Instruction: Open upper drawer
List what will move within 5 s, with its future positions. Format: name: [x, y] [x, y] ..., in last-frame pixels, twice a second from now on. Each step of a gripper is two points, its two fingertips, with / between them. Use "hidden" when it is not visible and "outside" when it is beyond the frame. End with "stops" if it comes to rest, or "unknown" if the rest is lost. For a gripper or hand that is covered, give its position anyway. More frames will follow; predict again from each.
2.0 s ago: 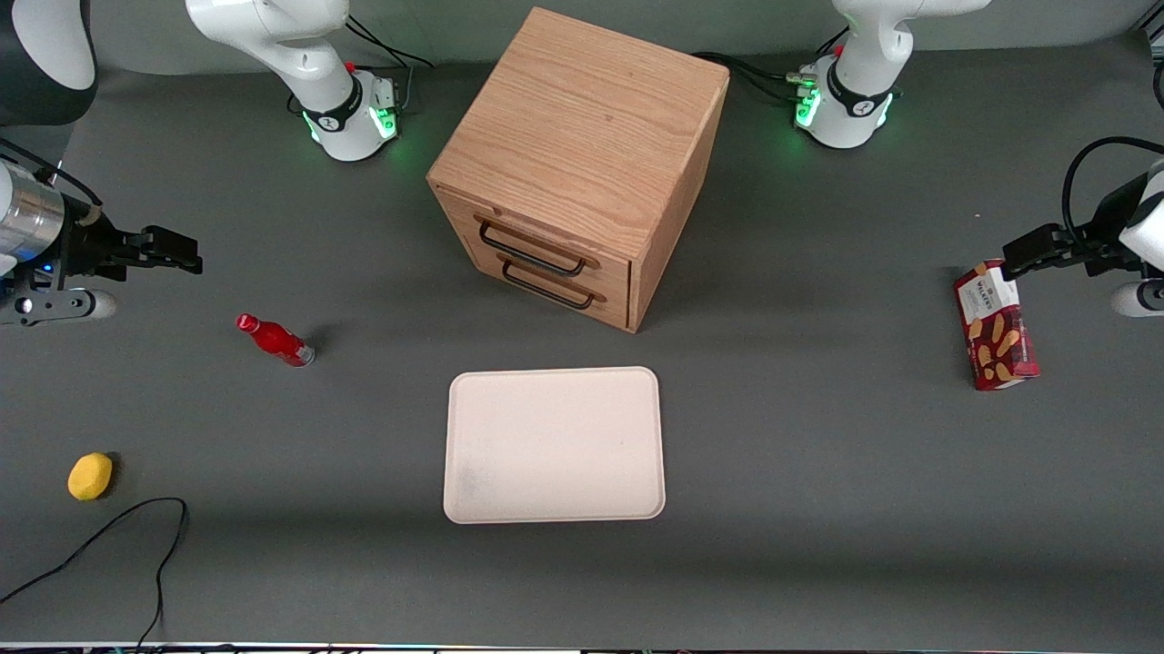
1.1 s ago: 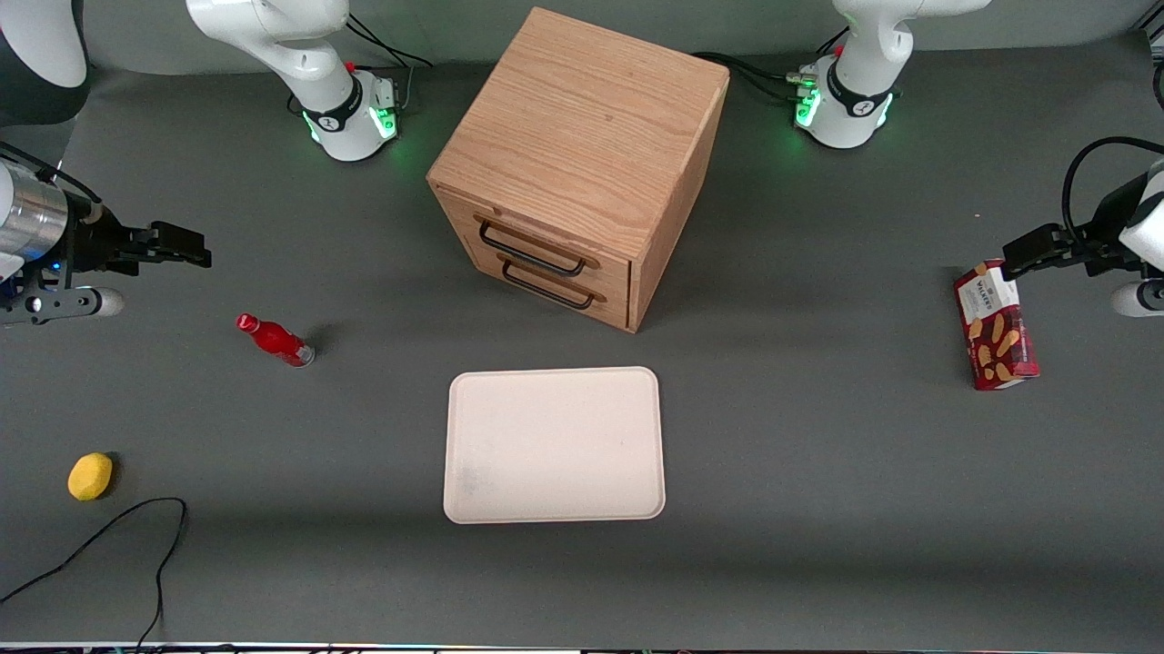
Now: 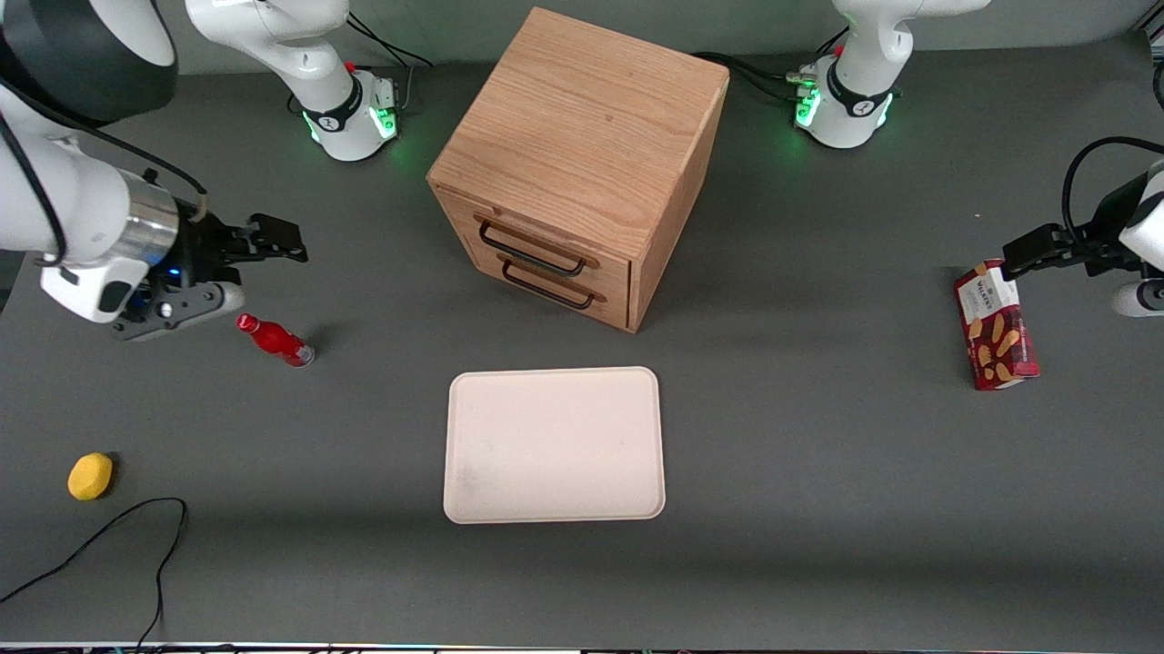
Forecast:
wooden upper drawer with black handle: [571, 171] [571, 171] [571, 171] [571, 171] [571, 171] [571, 171] [571, 171] [569, 176] [561, 190] [554, 203] [548, 216]
gripper: [243, 278]/[304, 256] [331, 310]/[385, 274] [437, 309]/[477, 263] [481, 296]/[516, 248] [486, 295]/[521, 247] [491, 289]/[525, 242] [493, 293]/[526, 247] [492, 301]/[526, 255] [477, 320]/[512, 276] [476, 335]/[512, 291] [472, 346]/[509, 302]

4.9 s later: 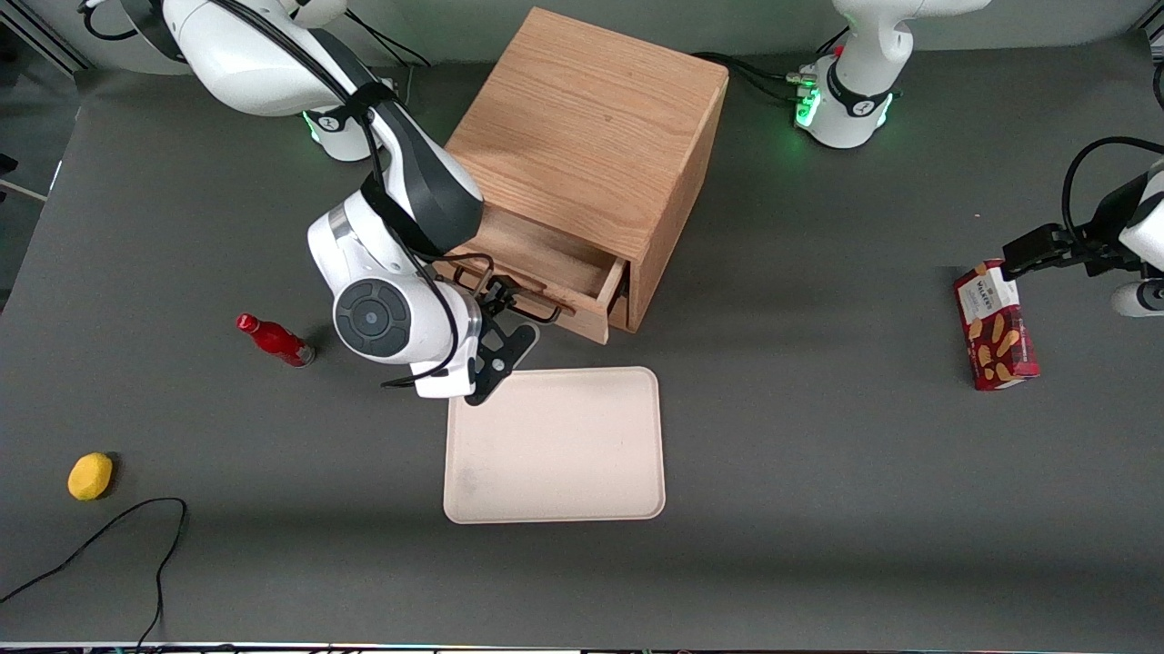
wooden upper drawer with black handle: [549, 214] [542, 227] [535, 240] [529, 252] [523, 262] [519, 271] [514, 280] [509, 292] [506, 298] [499, 310] [496, 315]
gripper: [473, 345]/[510, 301] [461, 360]/[499, 316] [452, 371]/[491, 328] [445, 383]/[484, 340] [431, 395]/[471, 353] [430, 399]/[470, 358] [419, 411]/[461, 370] [412, 421]/[454, 381] [409, 430]/[452, 390] [399, 443]/[443, 404] [394, 451]/[439, 413]

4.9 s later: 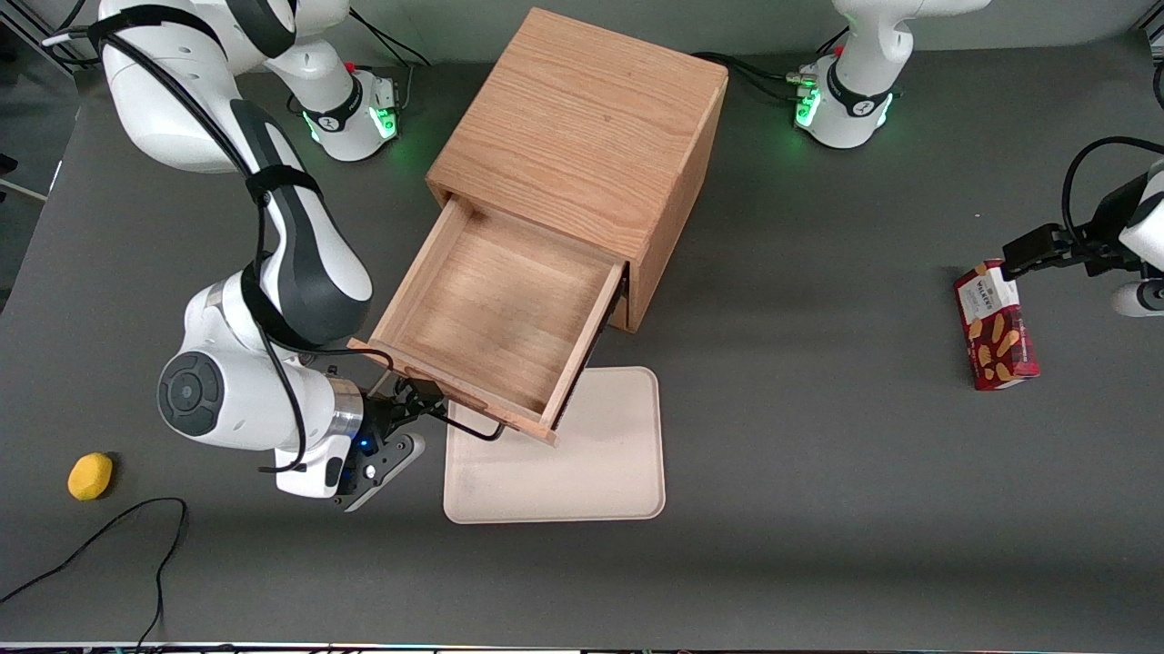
gripper: [395, 449]/[440, 410] [394, 453]/[439, 416] [393, 453]/[438, 416] [374, 447]/[420, 409] [306, 410]/[357, 371] [212, 330]/[269, 299] [145, 264]/[206, 256] [135, 253]/[198, 254] [125, 241]/[189, 237] [114, 262]/[179, 253] [107, 282]/[172, 273]

